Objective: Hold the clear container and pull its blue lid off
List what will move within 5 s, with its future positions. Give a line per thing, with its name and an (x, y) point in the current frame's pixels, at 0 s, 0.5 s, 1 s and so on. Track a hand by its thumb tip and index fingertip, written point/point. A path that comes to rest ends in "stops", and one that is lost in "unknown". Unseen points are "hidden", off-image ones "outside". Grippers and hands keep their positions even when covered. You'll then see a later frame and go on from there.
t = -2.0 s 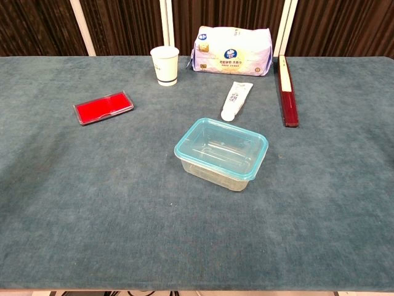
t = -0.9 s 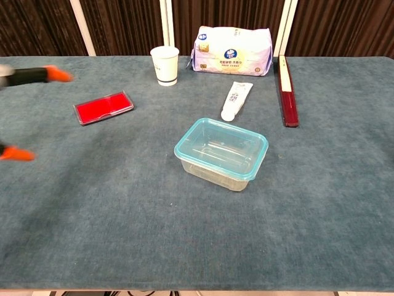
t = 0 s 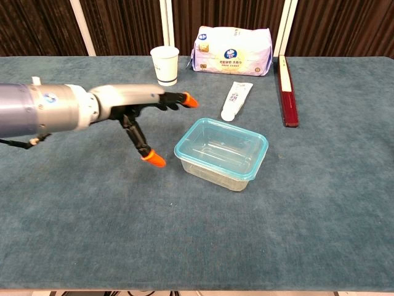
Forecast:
clear plastic container: (220, 156) (220, 156) (224, 154) (227, 153) (228, 149) (232, 151) (238, 159) (243, 162) (248, 161) (252, 166) (257, 169)
translucent blue lid: (222, 148) (222, 148) (225, 147) (229, 146) (229, 142) (234, 144) (239, 152) (244, 154) (249, 154) (254, 158) (259, 162)
left robot hand: (164, 165)/(197, 105) (187, 173)/(216, 115) (196, 170)/(221, 113) (201, 169)/(226, 115) (202, 165)/(226, 112) (205, 168)/(230, 113) (211, 176)/(235, 121) (217, 179)/(238, 124) (222, 179)/(242, 123) (226, 184)/(246, 127) (231, 188)/(251, 130)
right robot hand: outside outside outside outside outside outside outside (345, 212)/(328, 126) (316, 215)/(305, 130) (296, 207)/(291, 123) (292, 202)/(292, 120)

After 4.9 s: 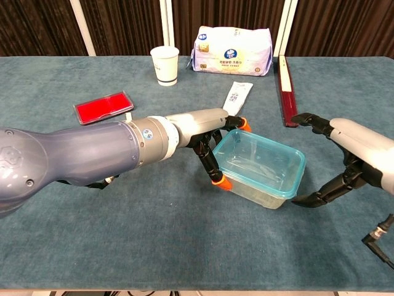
clear plastic container: (257, 170) (259, 167) (260, 167) (260, 168) (259, 168) (257, 168) (257, 170) (259, 165) (268, 170) (266, 166) (258, 164)
translucent blue lid: (259, 163) (261, 160) (262, 160) (262, 161) (260, 161) (258, 159) (258, 159) (261, 153) (268, 148) (268, 142) (260, 142)
left robot hand: (231, 189)/(251, 131) (233, 186)/(252, 128) (234, 186)/(253, 128) (234, 187)/(253, 129) (232, 187)/(251, 129) (227, 189)/(247, 131) (227, 190)/(248, 133) (231, 185)/(251, 129) (238, 188)/(258, 133) (237, 182)/(258, 127) (227, 178)/(251, 120)
right robot hand: (292, 201)/(292, 119) (292, 203)/(292, 122) (289, 204)/(289, 123) (288, 200)/(290, 120) (286, 197)/(289, 116) (285, 190)/(291, 110) (283, 185)/(292, 107) (281, 177)/(287, 92) (284, 168)/(294, 83) (289, 161)/(300, 82) (297, 157)/(296, 114)

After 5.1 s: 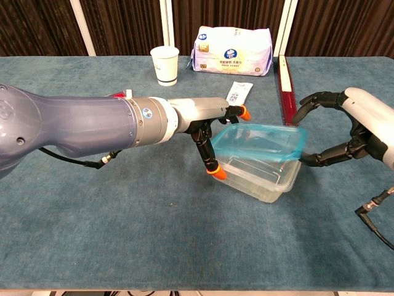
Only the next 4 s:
clear plastic container: (256, 164) (256, 162) (249, 163) (239, 171) (231, 181) stops
translucent blue lid: (259, 142) (260, 126) (258, 123) (263, 113) (293, 94) (343, 79) (377, 109) (371, 164) (371, 164)
left robot hand: (225, 178)/(249, 119) (222, 171)/(246, 112) (217, 150)/(239, 88) (214, 118)/(234, 54) (197, 104)/(218, 36) (157, 97)/(178, 24) (87, 109)/(111, 28) (35, 134)/(62, 46) outside
right robot hand: (299, 157)/(294, 122) (302, 139)/(302, 128) (298, 131)/(297, 119) (294, 110)/(292, 102) (315, 81)/(313, 73) (357, 59)/(356, 48) outside outside outside

